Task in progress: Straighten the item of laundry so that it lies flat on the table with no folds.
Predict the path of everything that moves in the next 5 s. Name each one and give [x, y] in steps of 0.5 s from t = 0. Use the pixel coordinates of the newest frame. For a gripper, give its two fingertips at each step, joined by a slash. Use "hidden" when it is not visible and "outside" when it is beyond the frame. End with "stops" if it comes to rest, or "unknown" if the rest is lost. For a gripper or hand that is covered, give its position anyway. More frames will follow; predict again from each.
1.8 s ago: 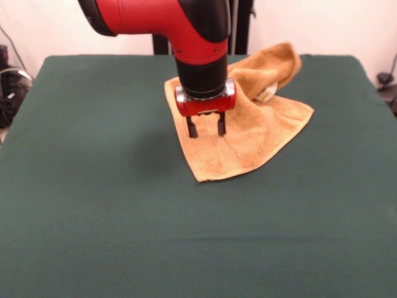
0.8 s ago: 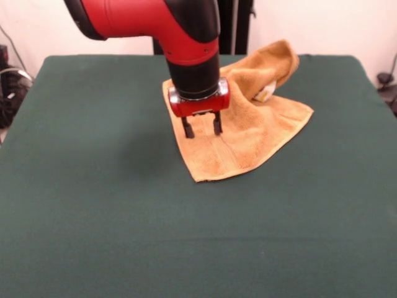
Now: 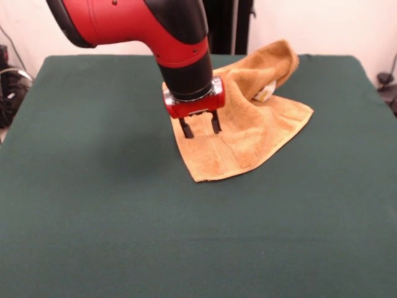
orange towel: [233, 116] [233, 116] [233, 116] [230, 116] [217, 116] [199, 118] [191, 119] [190, 119] [186, 119] [182, 120] [181, 120]
gripper: [218, 131]/[197, 136] [218, 131]/[197, 136] [217, 131]/[196, 136] [215, 130]/[194, 135] [192, 131]/[171, 135] [162, 130]/[141, 133] [151, 130]/[129, 132] [150, 130]/[128, 132] [146, 130]/[125, 132] [139, 130]/[117, 132] [139, 130]/[117, 132]

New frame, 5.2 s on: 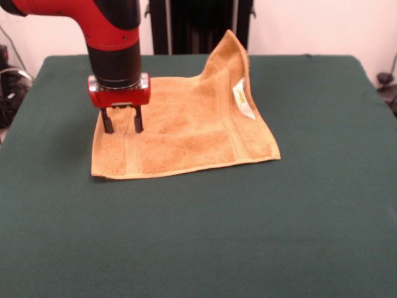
orange towel: [181, 120] [181, 120] [181, 120] [178, 120] [175, 120] [172, 120] [171, 120] [170, 120] [168, 120] stops
gripper: [139, 130]/[117, 132] [139, 130]/[117, 132] [139, 130]/[117, 132] [136, 129]/[114, 131] [133, 129]/[111, 130] [128, 128]/[106, 129] [127, 128]/[105, 129] [126, 128]/[104, 129] [124, 128]/[102, 128] stops

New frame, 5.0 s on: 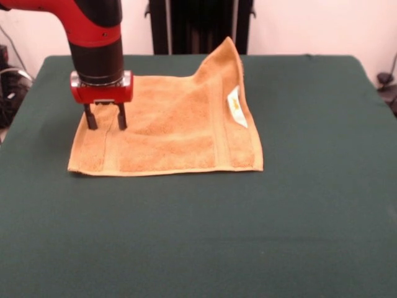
orange towel: [166, 120] [162, 121] [154, 121] [154, 121] [162, 122] [182, 125] [199, 124] [199, 125] [193, 126] [187, 127] [187, 127]
gripper: [123, 127]/[101, 128] [119, 127]/[97, 127] [111, 126]/[89, 126] [111, 126]/[89, 126] [118, 127]/[96, 127] [143, 129]/[122, 131] [177, 129]/[157, 131] [174, 126]/[153, 127] [140, 120]/[118, 120] [114, 135]/[91, 134] [114, 135]/[91, 134]

